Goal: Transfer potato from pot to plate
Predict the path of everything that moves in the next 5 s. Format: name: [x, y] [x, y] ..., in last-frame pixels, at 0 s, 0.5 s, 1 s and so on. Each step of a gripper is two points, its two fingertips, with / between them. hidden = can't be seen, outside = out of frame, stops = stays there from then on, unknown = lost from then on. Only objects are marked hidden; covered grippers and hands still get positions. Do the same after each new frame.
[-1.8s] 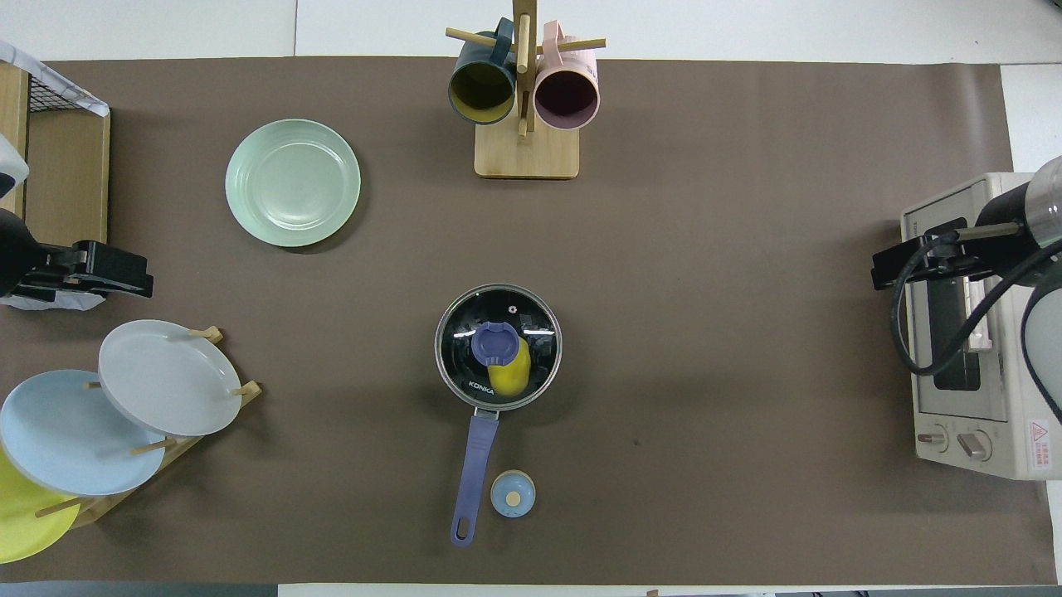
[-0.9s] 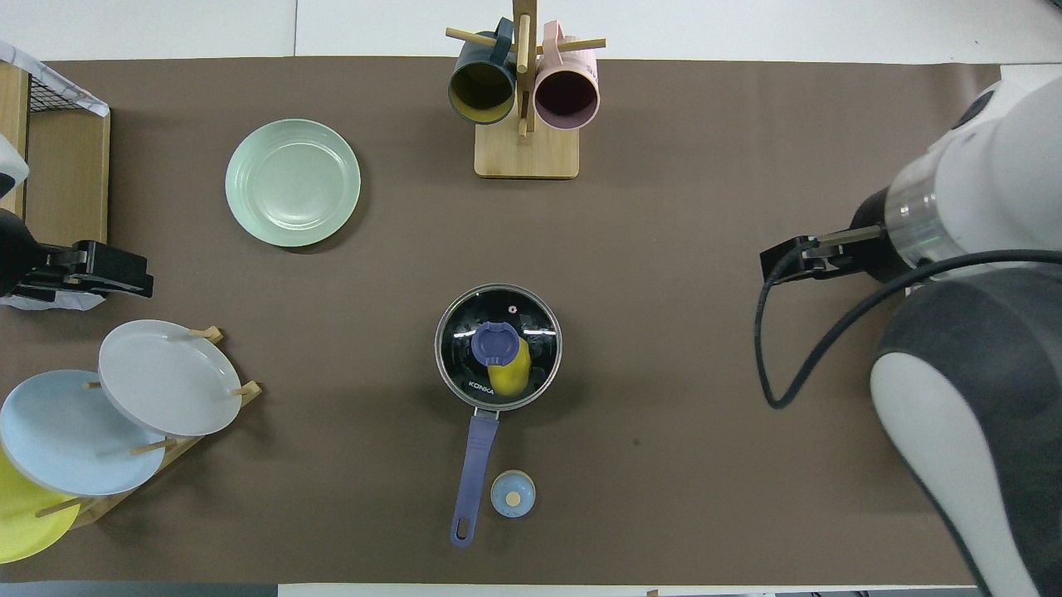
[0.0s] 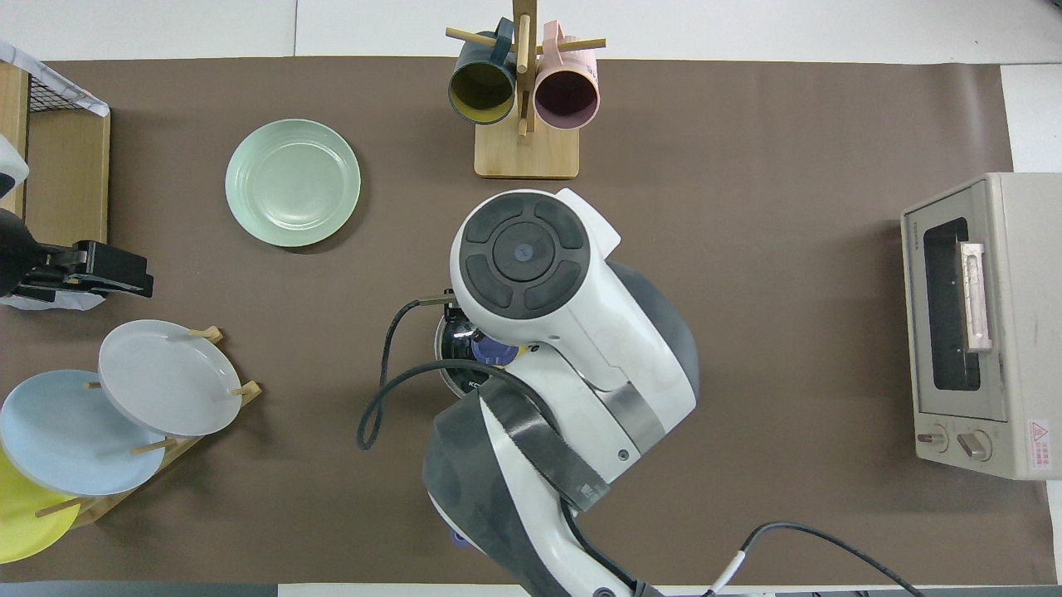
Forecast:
glass lid with blue knob: [498, 347] [498, 347] [498, 347] [498, 347] hidden hidden [531, 312] [647, 260] [751, 256] [781, 286] [789, 312]
robot's left gripper: [140, 284]/[48, 289] [140, 284]/[48, 289] [140, 284]/[48, 289] [140, 284]/[48, 289] [140, 284]/[48, 289] [140, 284]/[48, 289] [142, 284]/[49, 289] [197, 279]/[105, 285] [408, 307]/[330, 319] [507, 324]/[443, 338] [522, 336]/[461, 347]
robot's right gripper: [559, 308]/[482, 311] [524, 331]/[455, 333] [533, 339]/[465, 342] [534, 341]/[467, 344] [529, 340]/[471, 343] [521, 340]/[476, 343] [550, 304]/[501, 308] [673, 237]/[625, 246] [788, 228]/[745, 242] [817, 280]/[777, 294] [817, 300]/[779, 313]

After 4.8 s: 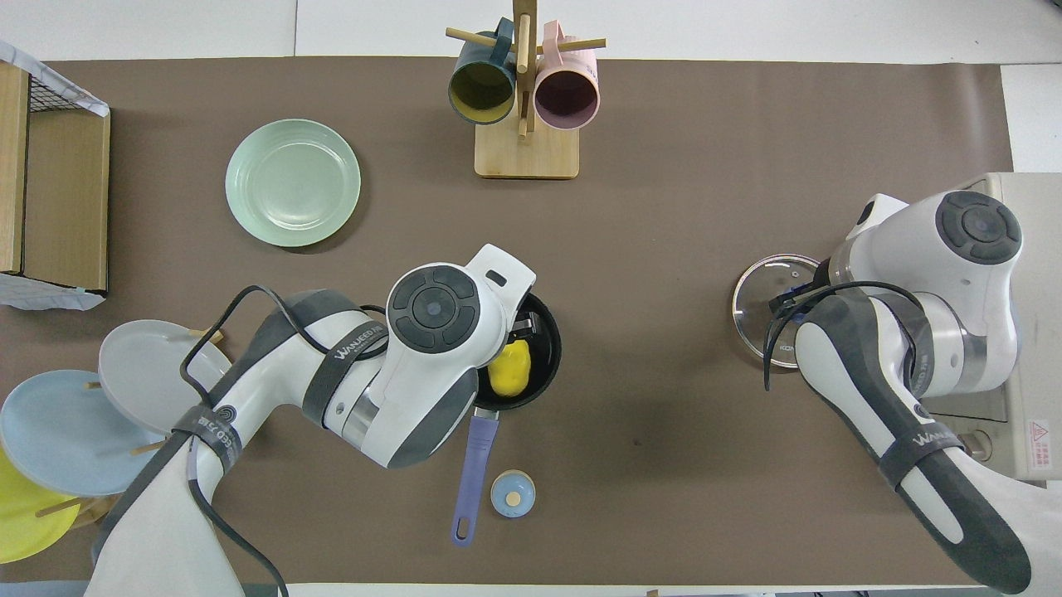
yellow potato: [508, 363] [508, 363] [508, 363] [508, 363] [505, 363] [440, 320] [294, 231] [284, 197] [286, 192] stops
robot's left gripper: [516, 329]/[454, 342] [525, 342]/[466, 351] [529, 347]/[472, 354] [520, 348]/[482, 353] [519, 347]/[481, 352] [455, 289]/[409, 299] [282, 195]/[237, 203] [298, 178]/[260, 179] [299, 177]/[262, 176] [302, 181]/[262, 180] [232, 158]/[162, 162]
robot's right gripper: [818, 295]/[779, 308] [818, 303]/[779, 316] [826, 300]/[778, 316] [848, 274]/[788, 293] [901, 243]/[831, 265] [927, 252]/[853, 274] [933, 262]/[856, 283] [950, 264]/[869, 286] [959, 264]/[878, 285] [972, 267]/[889, 285] [971, 257]/[888, 276]

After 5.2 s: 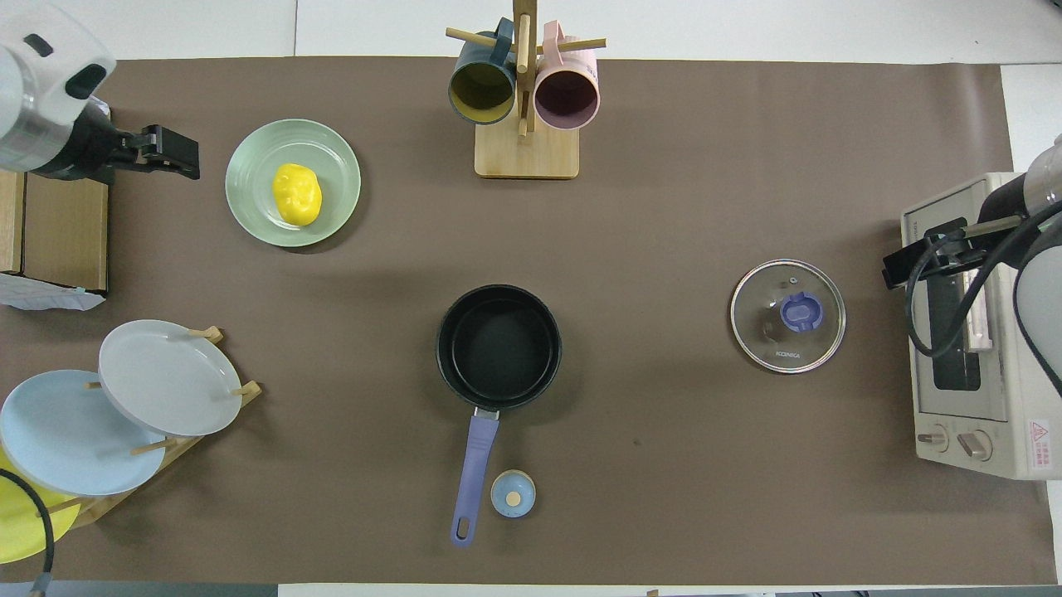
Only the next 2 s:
robot's left gripper: [188, 166]/[108, 172] [129, 251]/[33, 258] [155, 258]/[64, 265] [160, 262]/[70, 269] [161, 264]/[72, 272]
robot's right gripper: [974, 259]/[891, 277] [987, 267]/[902, 283] [1002, 267]/[916, 283] [1016, 262]/[928, 276] [1016, 262]/[928, 276]

